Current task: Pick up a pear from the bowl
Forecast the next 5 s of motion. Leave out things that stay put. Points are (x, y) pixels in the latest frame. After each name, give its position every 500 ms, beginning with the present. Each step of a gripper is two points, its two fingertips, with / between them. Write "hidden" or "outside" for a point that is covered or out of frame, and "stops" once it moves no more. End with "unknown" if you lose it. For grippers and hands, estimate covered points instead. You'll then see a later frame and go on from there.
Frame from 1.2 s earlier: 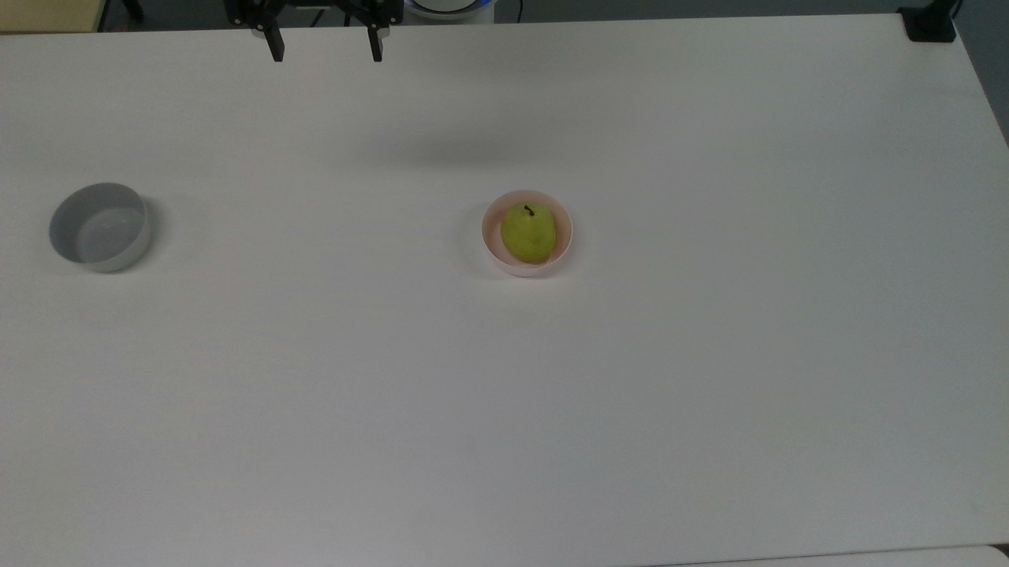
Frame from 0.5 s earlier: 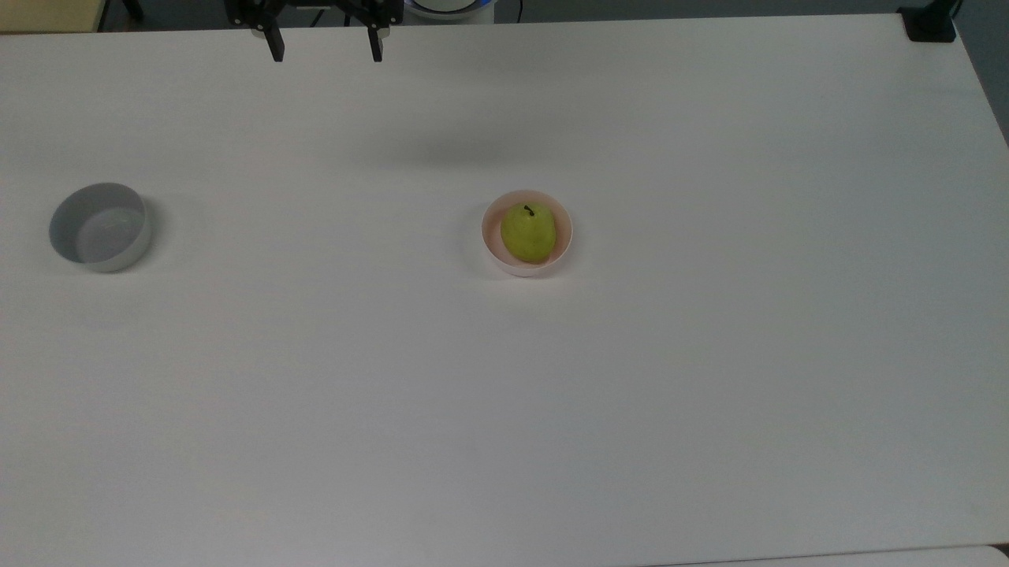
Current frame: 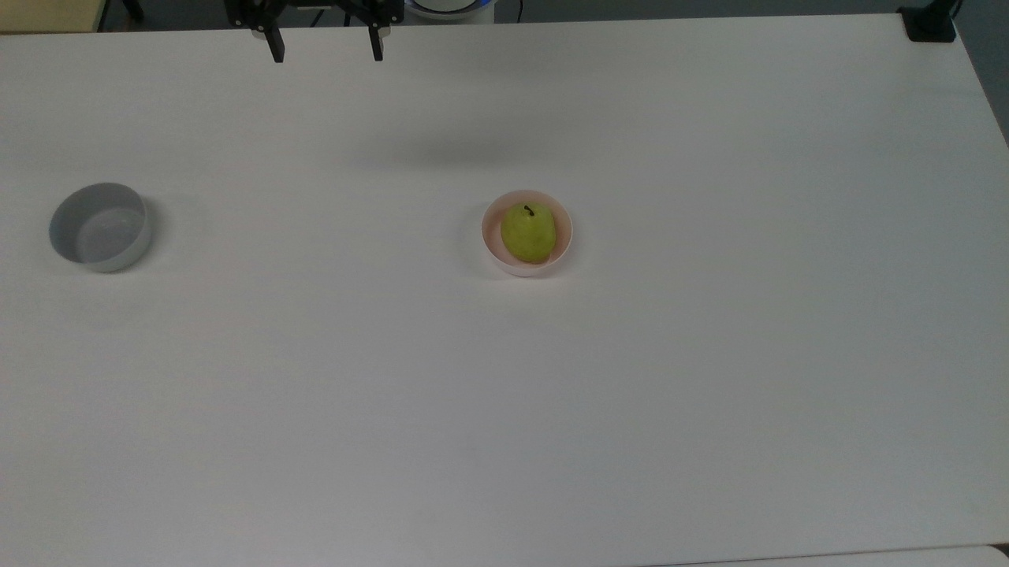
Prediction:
green pear: (528, 233) (528, 233) (528, 233) (528, 233) (528, 233) (528, 233) (528, 233) (527, 227) (505, 183) (452, 132) (390, 87)
black robot gripper: (279, 61)/(378, 60) (298, 73)/(388, 45) (373, 122)/(456, 89) (448, 179)/(525, 150) (484, 214)/(557, 187) (497, 232)/(563, 207) (505, 235)/(556, 215) (506, 228)/(552, 212) (481, 184)/(532, 168) (424, 131)/(481, 118) (357, 84)/(420, 74)

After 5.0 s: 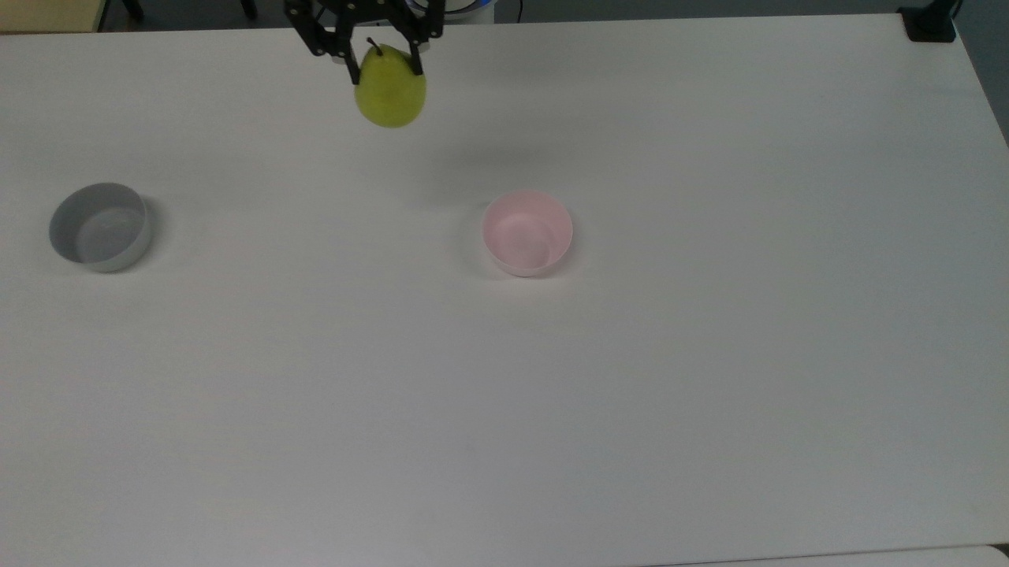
green pear: (389, 87) (326, 77) (270, 134) (238, 213) (254, 273) stops
black robot gripper: (356, 83)/(419, 74) (292, 79)/(353, 61) (236, 132)/(297, 121) (205, 208)/(263, 201) (222, 268)/(276, 262) (222, 271)/(277, 265) (189, 217)/(274, 214) (207, 109)/(299, 112) (271, 22)/(366, 26) (275, 23)/(373, 22) (270, 40)/(370, 36)

